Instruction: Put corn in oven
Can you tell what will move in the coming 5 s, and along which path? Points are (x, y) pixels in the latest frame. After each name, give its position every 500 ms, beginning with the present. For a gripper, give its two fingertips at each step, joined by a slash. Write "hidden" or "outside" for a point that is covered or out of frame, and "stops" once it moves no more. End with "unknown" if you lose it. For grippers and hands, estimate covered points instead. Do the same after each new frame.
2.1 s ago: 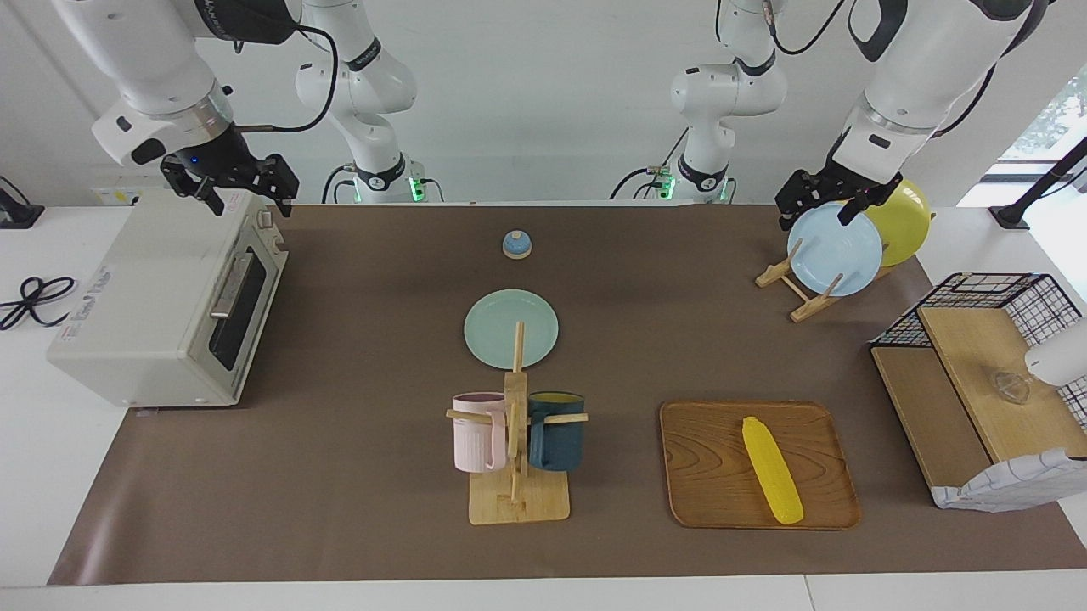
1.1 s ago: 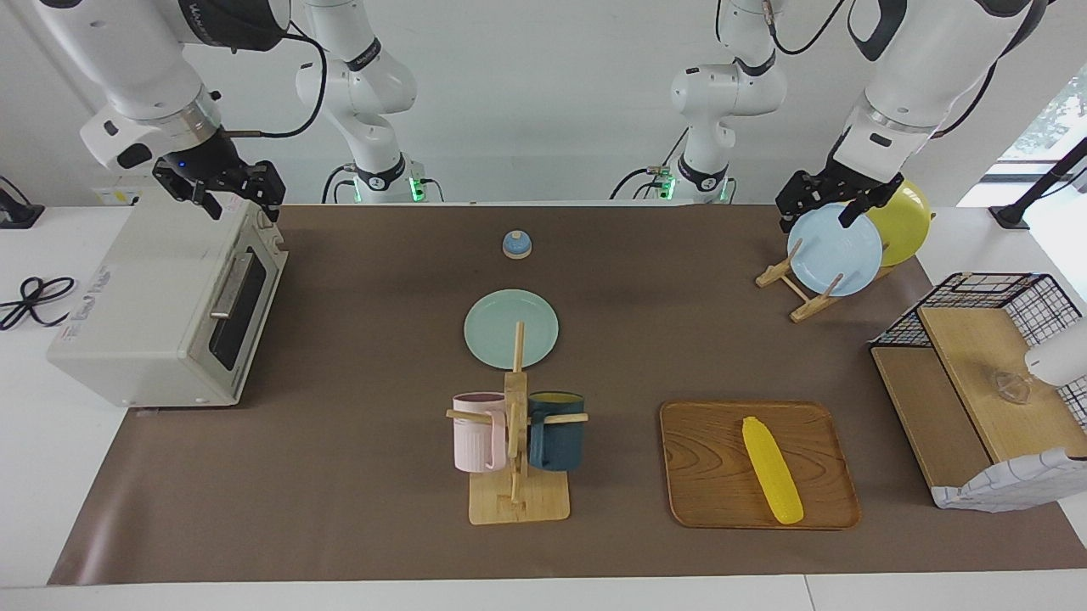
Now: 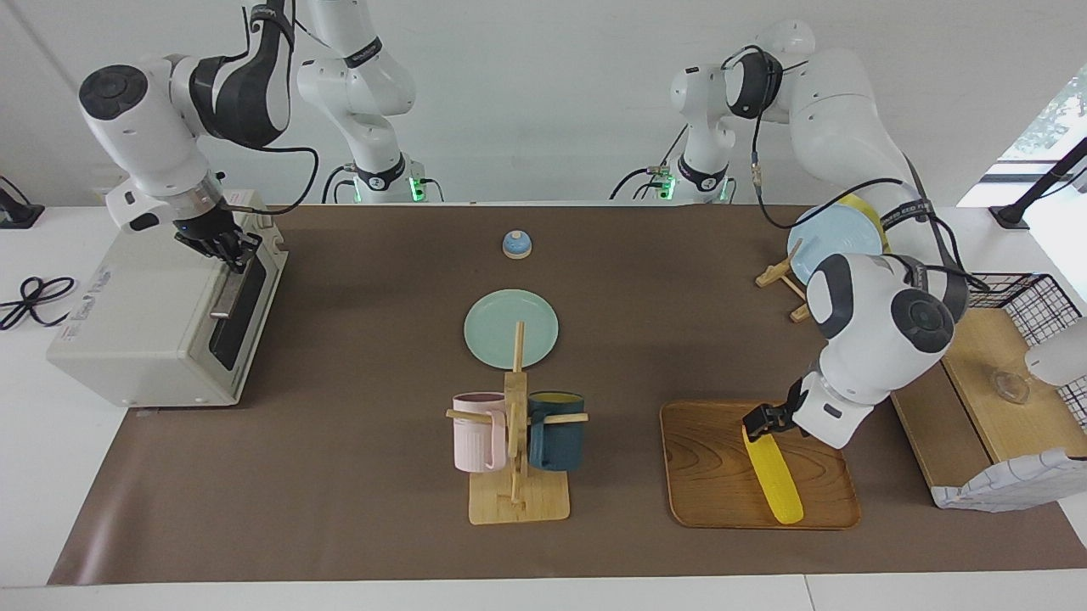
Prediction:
yellow corn cob: (773, 470) (773, 470) (773, 470) (773, 470) (771, 471) (766, 457) (710, 381) (586, 302) (532, 305) (516, 323) (518, 329)
toaster oven door: (243, 309) (243, 309) (248, 309) (279, 318) (292, 329) stops
robot's left gripper: (758, 436)/(807, 430) (743, 460)/(792, 455) (743, 464)/(793, 461) (743, 464)/(791, 463) (749, 466)/(782, 465) (754, 462)/(783, 461) (714, 360)/(743, 358) (565, 294)/(592, 293) (513, 302)/(539, 302) (500, 314)/(525, 315) (496, 315)/(539, 316)
robot's right gripper: (238, 268)/(239, 268) (232, 272)/(233, 272) (249, 276)/(250, 276) (314, 315)/(315, 316) (333, 332)/(334, 332) (342, 343)/(343, 343) (368, 347)/(369, 347) (369, 347)/(376, 348) (341, 337)/(374, 342) stops

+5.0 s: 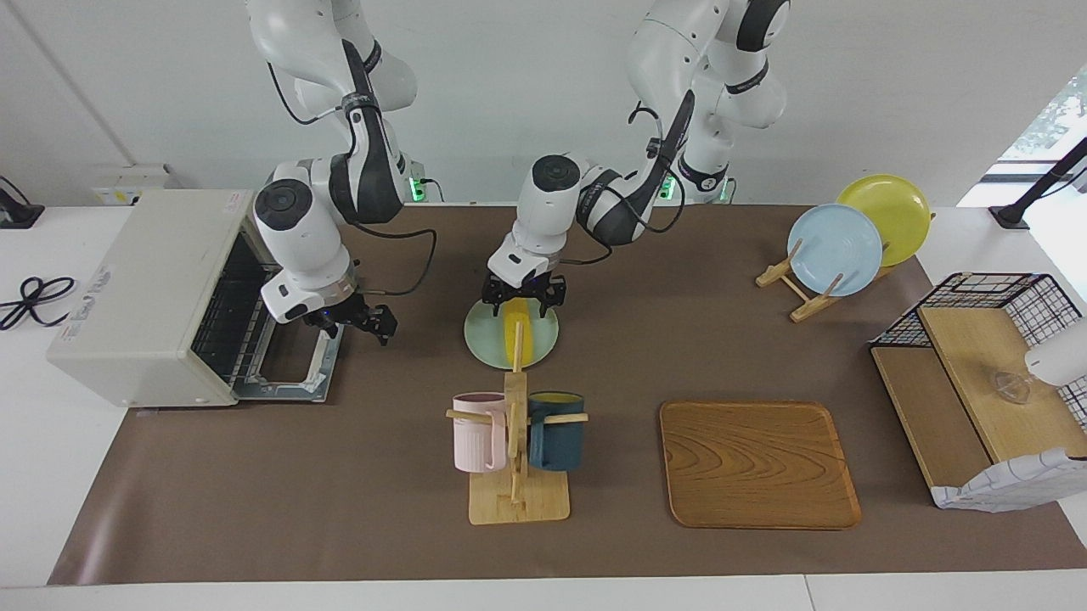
yellow corn cob: (518, 329) (515, 328) (515, 328) (515, 328) (515, 326) (499, 317) (427, 303) (317, 296) (241, 297) stops
pale green plate: (511, 329) (511, 329) (511, 329) (511, 329) (511, 328) (500, 321) (435, 306) (327, 293) (253, 297) (238, 302) (237, 302)
robot's left gripper: (496, 315)/(538, 316) (589, 307)/(638, 303) (730, 274)/(782, 268) (747, 227)/(800, 220) (744, 224)/(798, 218) (751, 213)/(806, 207) stops
robot's right gripper: (335, 335)/(382, 342) (339, 335)/(386, 341) (466, 307)/(515, 315) (539, 320)/(584, 328) (544, 323)/(574, 328) (549, 321)/(550, 322) (476, 313)/(477, 313) (370, 294)/(371, 294) (295, 294)/(296, 295) (281, 300)/(282, 300) (279, 303)/(282, 303)

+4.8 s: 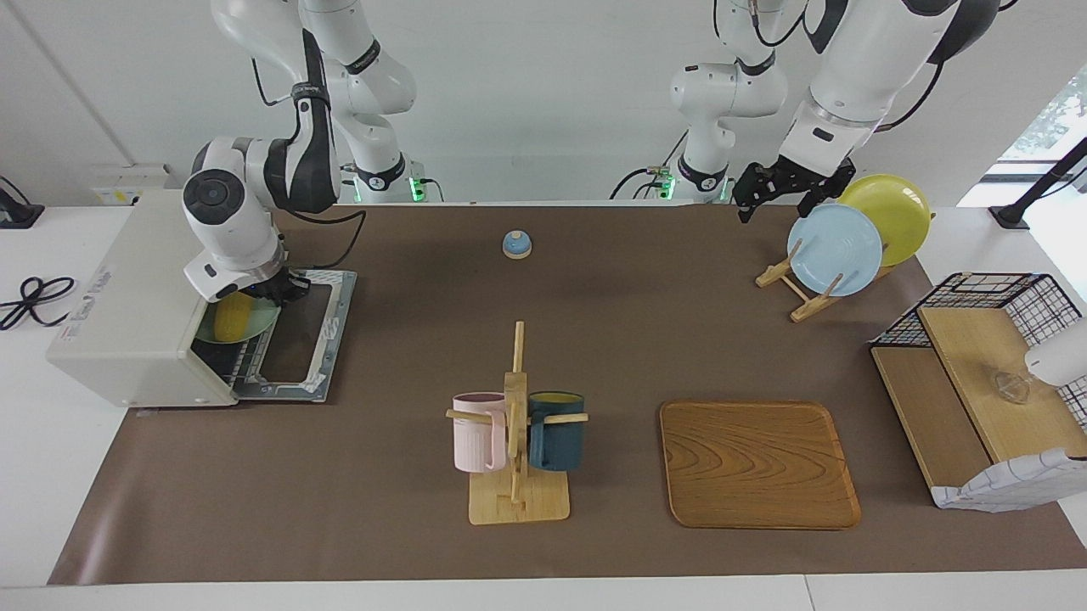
toaster oven door: (297, 334) (297, 334) (297, 334) (297, 334) (297, 334) (297, 334) (295, 332) (264, 317) (245, 309) stops
robot's right gripper: (280, 303)/(281, 303) (276, 303)/(286, 304) (288, 305)/(299, 306) (334, 327)/(334, 327) (353, 340)/(353, 340) (352, 336)/(353, 336) (345, 333)/(345, 333) (300, 296)/(300, 296) (235, 276)/(236, 276) (218, 231)/(242, 231) (194, 209)/(257, 207)

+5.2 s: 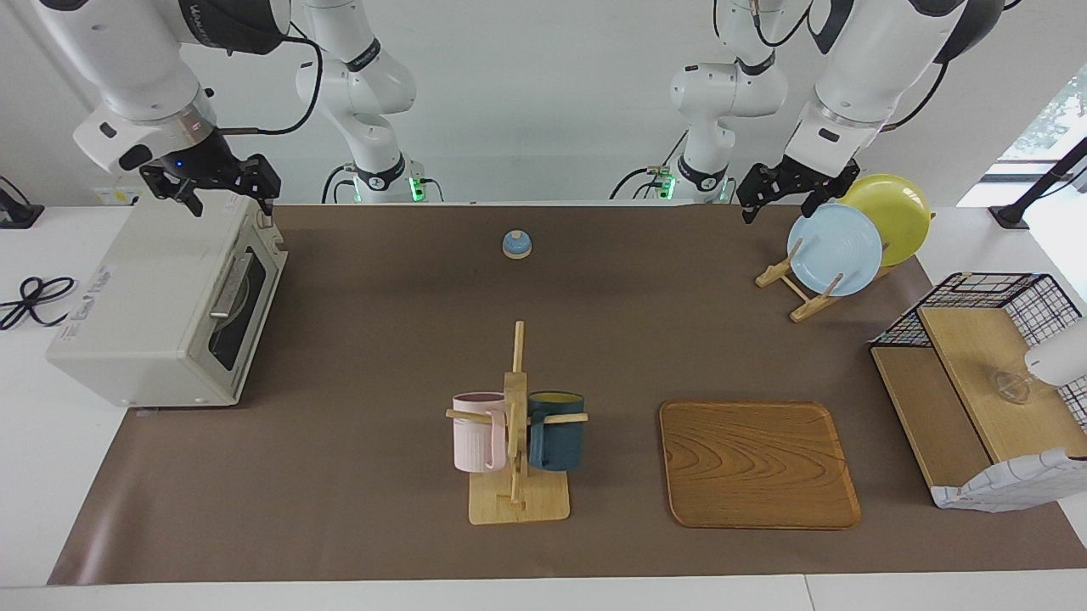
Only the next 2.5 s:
robot's right gripper: (201, 210)/(266, 210) (211, 211)/(276, 212) (216, 202)/(279, 204) (224, 200)/(286, 199) (218, 208)/(282, 208) (213, 209)/(277, 210)

